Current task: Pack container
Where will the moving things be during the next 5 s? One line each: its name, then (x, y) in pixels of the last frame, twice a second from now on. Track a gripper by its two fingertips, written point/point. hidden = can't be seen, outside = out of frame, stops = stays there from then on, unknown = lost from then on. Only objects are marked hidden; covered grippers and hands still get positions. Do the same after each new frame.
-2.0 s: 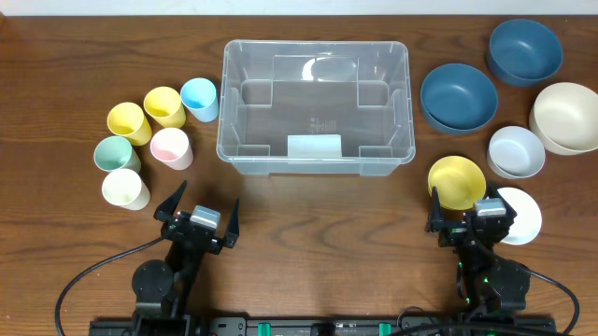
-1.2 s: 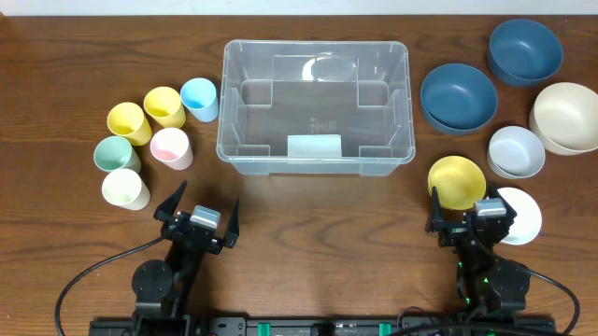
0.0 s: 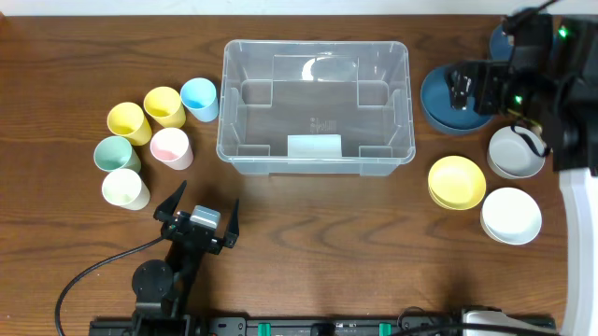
dark blue bowl: (459, 99) (459, 99) (459, 99) (459, 99) (459, 100) (461, 101) (474, 103) (482, 83) (462, 57) (395, 62) (361, 87)
small grey bowl: (516, 152) (516, 152) (516, 152) (516, 152) (516, 152) (519, 155) (536, 171) stops
robot's right gripper: (445, 70)/(500, 69) (454, 80)/(492, 84) (434, 102)/(464, 102) (428, 115)/(452, 112) (425, 126)/(443, 123) (429, 125)/(436, 123) (440, 113)/(440, 113) (445, 91)/(445, 91) (419, 48)/(419, 48) (318, 75)/(318, 75) (326, 106)/(326, 106)

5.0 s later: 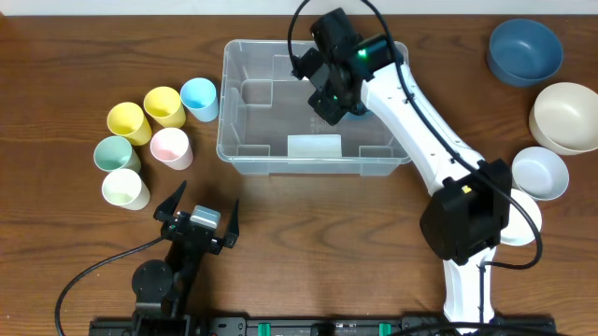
dark blue bowl: (361, 87) (355, 95) (355, 95) (350, 99) stops
dark blue bowl: (525, 52) (525, 52) (525, 52) (525, 52) (525, 52) (525, 52) (525, 52) (525, 52) (523, 62) (538, 72) hidden
large cream bowl: (566, 119) (566, 119) (566, 119) (566, 119) (566, 119) (566, 119) (566, 119) (566, 119) (566, 119) (584, 139) (584, 139)
robot's right gripper: (326, 106)/(326, 106) (326, 114)/(326, 114) (328, 111)/(328, 111) (322, 115)/(335, 101) (323, 103)/(335, 92) (332, 102)/(337, 97) (454, 39)/(480, 38) (497, 45)/(521, 45) (486, 69)/(504, 67) (497, 72)/(497, 72) (469, 29)/(469, 29)

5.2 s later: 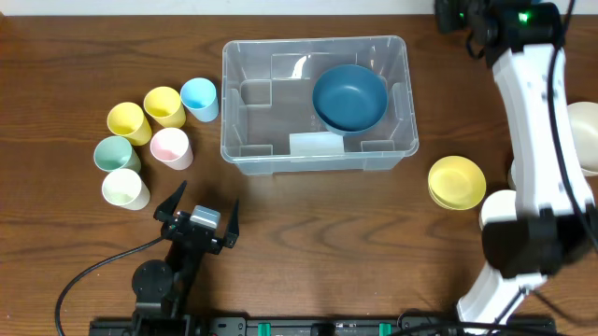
dark blue bowl: hidden (400, 35) (363, 73) (353, 92) stops
large cream bowl: (584, 139) (584, 139) (584, 139) (584, 139) hidden (584, 139) (584, 139) (583, 140) (582, 141) (581, 150) (581, 157)
small grey bowl: (538, 175) (538, 175) (538, 175) (538, 175) (538, 175) (538, 175) (538, 175) (538, 175) (538, 175) (531, 176) (519, 178)
small white bowl: (510, 218) (510, 218) (510, 218) (510, 218) (510, 218) (510, 218) (510, 218) (510, 218) (510, 218) (507, 223) (501, 229)
robot's right gripper: outside (344, 66)/(344, 66) (328, 96)/(328, 96) (315, 112)/(333, 100) (349, 74)/(376, 60) (541, 76)/(576, 91) (547, 122)/(576, 140) (548, 130)/(572, 143) (544, 134)/(564, 144) (546, 136)/(560, 143) (552, 142)/(553, 142)

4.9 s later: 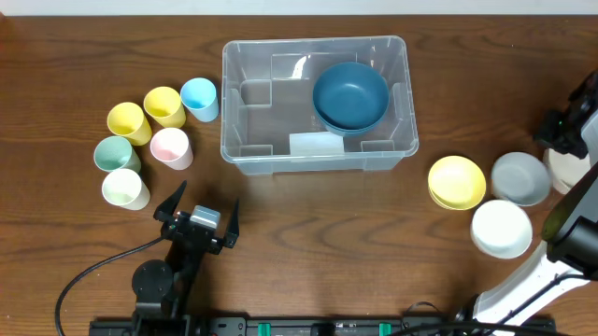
large cream bowl: (579, 162) (590, 133) (449, 50) (380, 40) (358, 80) (352, 89) stops
robot's right gripper: (551, 141)/(552, 141) (565, 95)/(565, 95) (373, 16)/(373, 16) (320, 85)/(320, 85) (320, 97)/(320, 97) (308, 110)/(328, 98) (355, 60)/(393, 44) (466, 95)/(505, 105) (445, 136)/(477, 147) (439, 148)/(468, 160) (439, 141)/(461, 161)

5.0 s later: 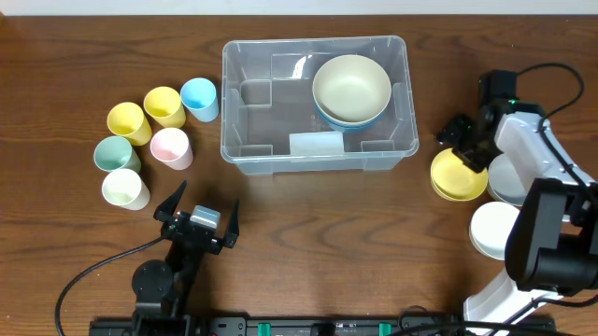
small yellow bowl: (459, 175) (469, 166) (475, 129) (448, 51) (306, 15) (288, 50) (282, 73) (277, 79) (277, 89) stops
robot's right gripper: (439, 141)/(461, 161) (447, 147)/(448, 148) (452, 115)/(452, 115) (460, 12)/(460, 12) (269, 37)/(269, 37) (260, 79)/(260, 79) (260, 94)/(260, 94) (256, 98)/(256, 98) (252, 98)/(261, 91) (266, 68)/(298, 49) (537, 79)/(587, 106)

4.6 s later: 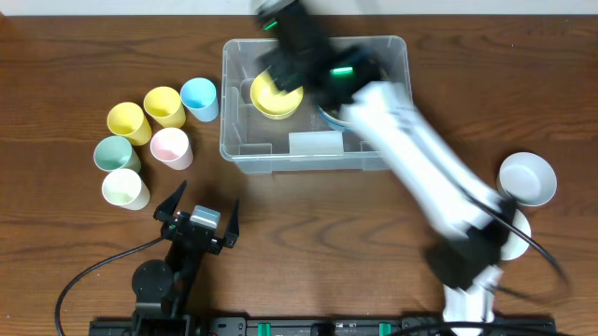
small grey bowl: (526, 179) (526, 179) (526, 179) (528, 180) (531, 184) (529, 184) (510, 173) (405, 76) (328, 17) (307, 35) (287, 53)
robot's right gripper: (285, 51)/(326, 33) (544, 94)/(590, 123) (517, 150)/(541, 171) (500, 165)/(514, 178) (497, 161)/(507, 169) (498, 165)/(504, 170) (502, 166)/(502, 166) (478, 38)/(478, 38) (258, 61)/(258, 61) (248, 93)/(248, 93) (259, 82)/(259, 82)

